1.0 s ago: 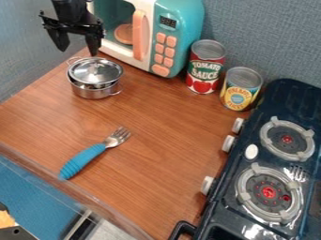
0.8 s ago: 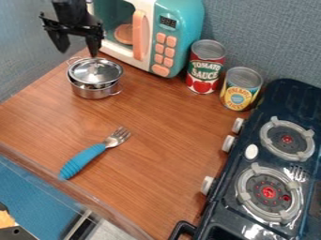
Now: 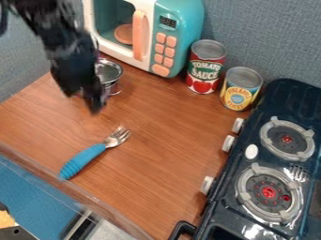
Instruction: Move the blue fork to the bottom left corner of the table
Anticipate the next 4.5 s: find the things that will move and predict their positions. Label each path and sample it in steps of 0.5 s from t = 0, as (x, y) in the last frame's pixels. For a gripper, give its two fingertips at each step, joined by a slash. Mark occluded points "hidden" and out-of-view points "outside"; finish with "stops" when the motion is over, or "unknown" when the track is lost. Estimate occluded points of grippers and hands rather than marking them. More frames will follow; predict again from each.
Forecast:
blue-handled fork: (94, 152) (94, 152) (94, 152) (90, 145) (76, 112) (52, 96) (52, 103) (59, 113) (63, 115) (62, 115)
black robot gripper: (69, 96)/(95, 113) (73, 135)/(94, 158) (77, 152)/(95, 175) (77, 149)/(85, 160) (61, 113)/(67, 125) (39, 94)/(40, 106) (39, 99)/(34, 111) (50, 107)/(45, 119) (53, 109)/(47, 123) (55, 106)/(43, 130)

